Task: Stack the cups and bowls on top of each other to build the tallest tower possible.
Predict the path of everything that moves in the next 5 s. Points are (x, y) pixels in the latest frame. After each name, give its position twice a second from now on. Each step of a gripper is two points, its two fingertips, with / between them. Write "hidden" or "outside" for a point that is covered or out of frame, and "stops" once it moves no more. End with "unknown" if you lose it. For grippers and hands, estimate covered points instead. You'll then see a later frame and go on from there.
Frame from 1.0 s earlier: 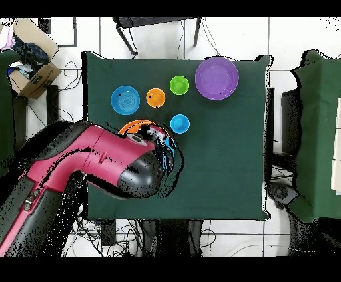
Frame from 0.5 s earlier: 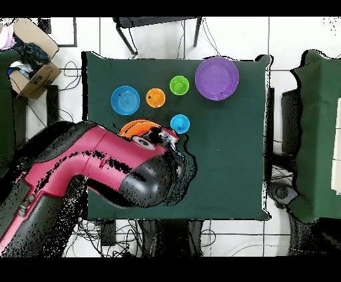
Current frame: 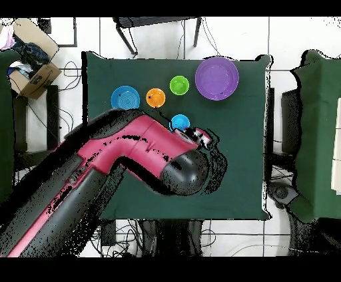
gripper: (189, 144)/(198, 134) (202, 141)/(211, 132) (205, 134)/(214, 125) (212, 129)/(221, 120) (214, 125)/(223, 117) (205, 120)/(213, 111) (195, 113)/(202, 105) (186, 113)/(192, 105) stops

